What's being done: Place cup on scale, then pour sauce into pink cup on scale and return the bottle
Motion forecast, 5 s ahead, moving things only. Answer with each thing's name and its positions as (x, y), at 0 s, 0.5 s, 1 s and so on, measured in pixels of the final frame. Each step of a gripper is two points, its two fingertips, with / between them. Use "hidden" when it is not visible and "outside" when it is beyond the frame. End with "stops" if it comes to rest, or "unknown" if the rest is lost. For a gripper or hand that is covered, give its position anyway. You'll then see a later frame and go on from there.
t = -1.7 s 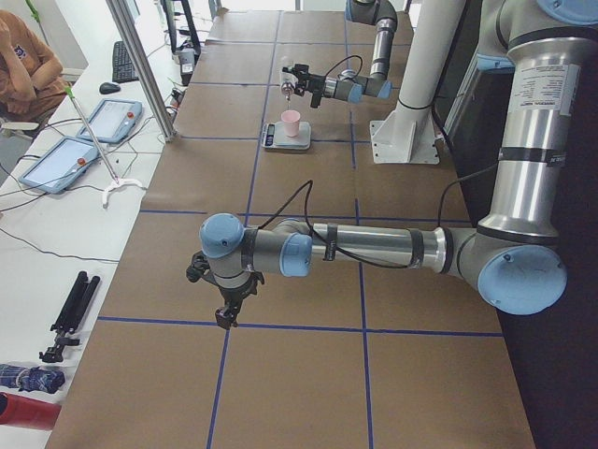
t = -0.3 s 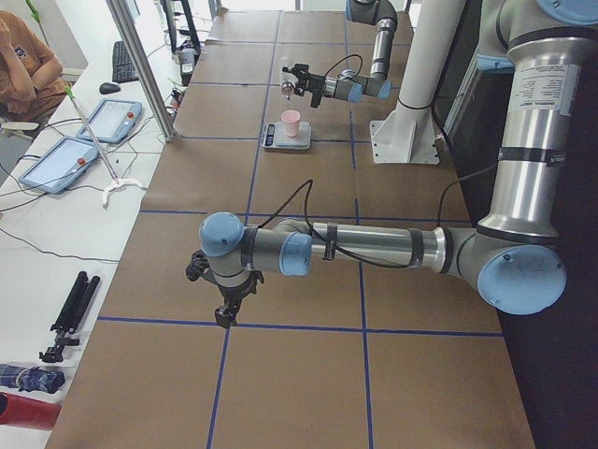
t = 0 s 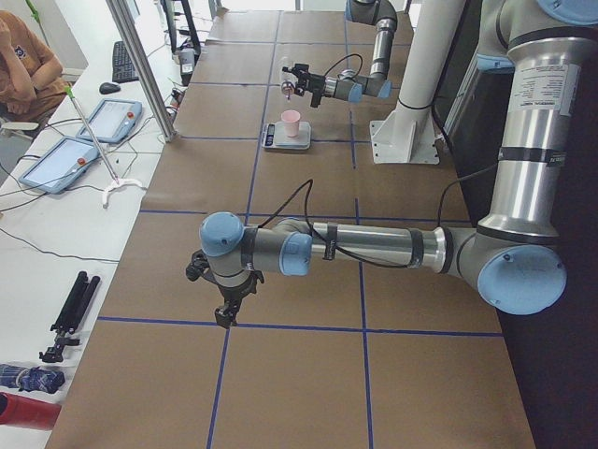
clear glass sauce bottle with metal spout: (287, 78) (287, 77) (287, 76) (287, 74) (287, 73) (288, 70) stops
robot's left gripper: (234, 322)/(252, 294) (234, 322)/(253, 293) (234, 322)/(252, 293) (233, 320)/(252, 291) (231, 318)/(250, 289) (228, 315)/(248, 287) (226, 312)/(246, 284) (225, 308)/(245, 280) stops

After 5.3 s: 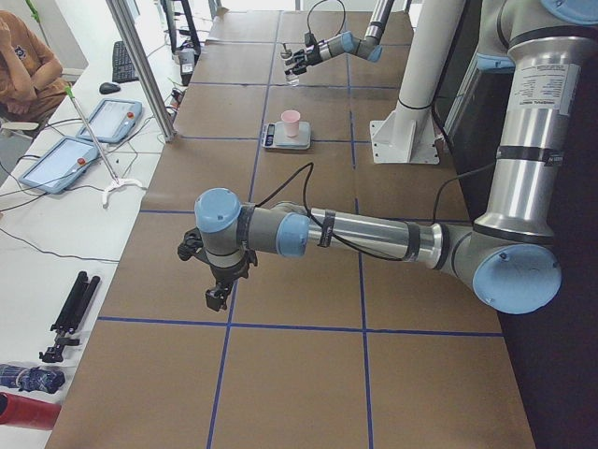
robot's right gripper: (289, 76)/(289, 68) (289, 77)/(289, 68) (290, 77)/(290, 69) (290, 78)/(290, 70) (290, 79)/(290, 71) (291, 79)/(291, 70) (292, 78)/(292, 68) (293, 74)/(293, 64) (294, 71)/(294, 61) (296, 70)/(296, 60) (302, 67)/(302, 57)

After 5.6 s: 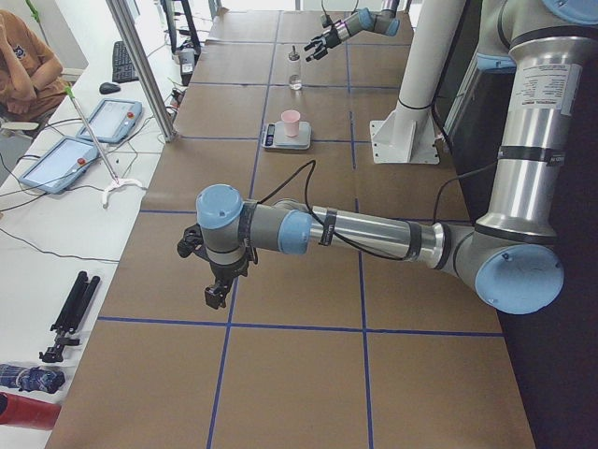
robot's left gripper: (223, 304)/(243, 276) (223, 304)/(244, 276) (223, 304)/(244, 276) (223, 303)/(244, 275) (223, 303)/(244, 275) (221, 304)/(242, 276) (222, 310)/(243, 281) (224, 314)/(243, 284) (227, 320)/(246, 290) (238, 332)/(257, 301) (242, 336)/(260, 304)
robot's right gripper: (310, 64)/(308, 54) (314, 53)/(312, 44) (311, 41)/(309, 33) (299, 26)/(297, 16) (293, 16)/(290, 7) (304, 9)/(300, 2) (315, 13)/(312, 6) (310, 8)/(311, 0) stops

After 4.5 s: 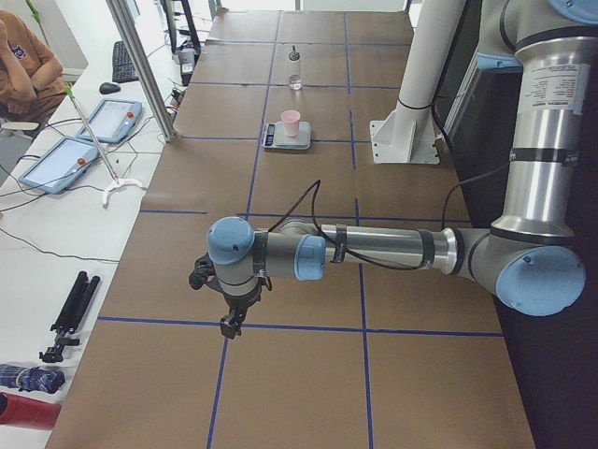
robot's left gripper: (238, 332)/(256, 301) (242, 336)/(260, 304) (243, 335)/(260, 303) (243, 336)/(260, 304) (248, 341)/(262, 307) (255, 344)/(263, 309) stops

